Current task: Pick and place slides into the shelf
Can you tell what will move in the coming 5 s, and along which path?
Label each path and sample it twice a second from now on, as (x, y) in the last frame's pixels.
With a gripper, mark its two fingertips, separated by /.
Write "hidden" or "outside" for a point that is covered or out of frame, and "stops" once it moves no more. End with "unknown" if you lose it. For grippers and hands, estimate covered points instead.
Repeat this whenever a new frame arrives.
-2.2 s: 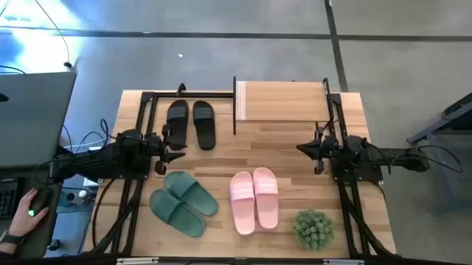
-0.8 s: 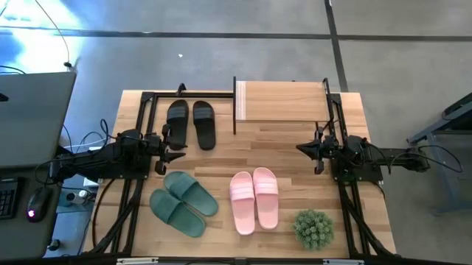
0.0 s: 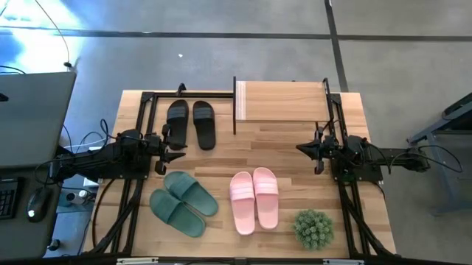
robot's left gripper: (188, 148)/(187, 154) (188, 147)/(187, 154) (187, 148)/(186, 153) (185, 151)/(182, 156) (185, 153)/(182, 157) (178, 146)/(176, 152) (187, 148)/(187, 153) (191, 160)/(190, 167) stops
robot's right gripper: (296, 147)/(296, 147) (296, 147)/(296, 147) (315, 136)/(315, 136) (342, 144)/(342, 144) (293, 154)/(293, 154) (280, 161)/(280, 161) (277, 174)/(277, 168) (275, 186)/(275, 178) (266, 199)/(267, 193) (271, 196)/(271, 190) (268, 191)/(270, 185)

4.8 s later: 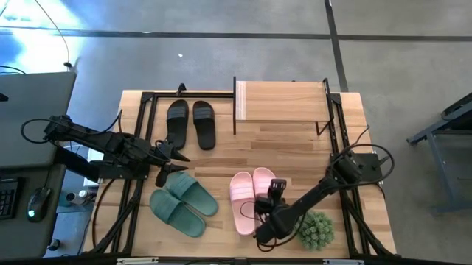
pink slide sandal: (266, 198) (266, 199) (264, 197) (267, 162) (287, 107) (306, 105) (315, 109) (315, 105) stops
robot's right gripper: (269, 192)/(270, 186) (269, 190)/(270, 188) (269, 188)/(269, 188) (267, 142)/(267, 142) (288, 88)/(288, 88) (311, 98)/(311, 98) (317, 96)/(317, 96) (322, 90)/(322, 90) stops

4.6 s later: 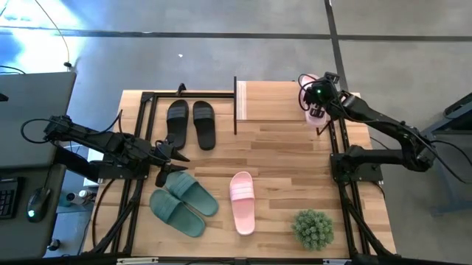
robot's right gripper: (317, 89)/(317, 89) (320, 88)/(320, 88) (319, 90)/(319, 90) (317, 93)/(318, 91) (317, 96)/(320, 90) (320, 101)/(323, 95) (298, 123)/(297, 117) (284, 175)/(279, 166) (257, 189)/(256, 180) (245, 201)/(244, 194) (247, 202)/(246, 197)

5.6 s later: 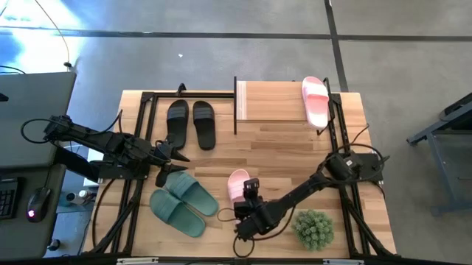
pink slide sandal: (242, 200) (242, 198) (246, 169) (258, 133) (290, 103) (292, 103) (294, 98) stops
robot's right gripper: (244, 194)/(244, 189) (245, 187)/(245, 186) (247, 175)/(247, 175) (268, 112)/(268, 112) (292, 94)/(292, 94) (297, 88)/(297, 88) stops

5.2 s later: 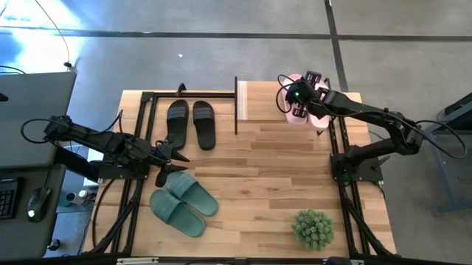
robot's left gripper: (190, 162)/(189, 169) (190, 162)/(189, 169) (190, 162)/(189, 169) (190, 162)/(189, 169) (190, 162)/(189, 169) (190, 162)/(189, 169) (188, 168)/(186, 175) (190, 165)/(188, 171) (192, 160)/(190, 167) (188, 164)/(185, 171) (197, 171)/(194, 178)
robot's right gripper: (300, 89)/(300, 89) (300, 91)/(300, 91) (299, 94)/(300, 90) (298, 96)/(300, 91) (300, 97)/(302, 92) (303, 104)/(305, 98) (293, 134)/(294, 130) (302, 146)/(302, 145) (318, 125)/(318, 125) stops

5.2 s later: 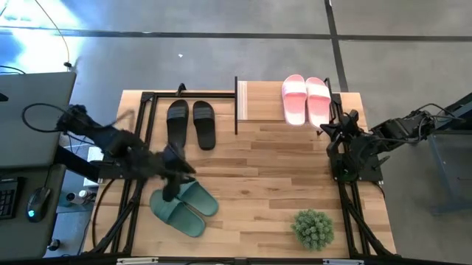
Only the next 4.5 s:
green slide sandal: (176, 213) (176, 213) (176, 213) (177, 212) (177, 211) (172, 210) (172, 213) (175, 218) (178, 223) (187, 228)
robot's left gripper: (195, 175)/(196, 182) (189, 203)/(192, 210) (171, 213)/(176, 218) (166, 211)/(171, 216) (167, 211)/(172, 215) (164, 206)/(169, 210) (156, 202)/(161, 206) (157, 204)/(158, 205) (159, 206)/(159, 207) (201, 204)/(202, 205)

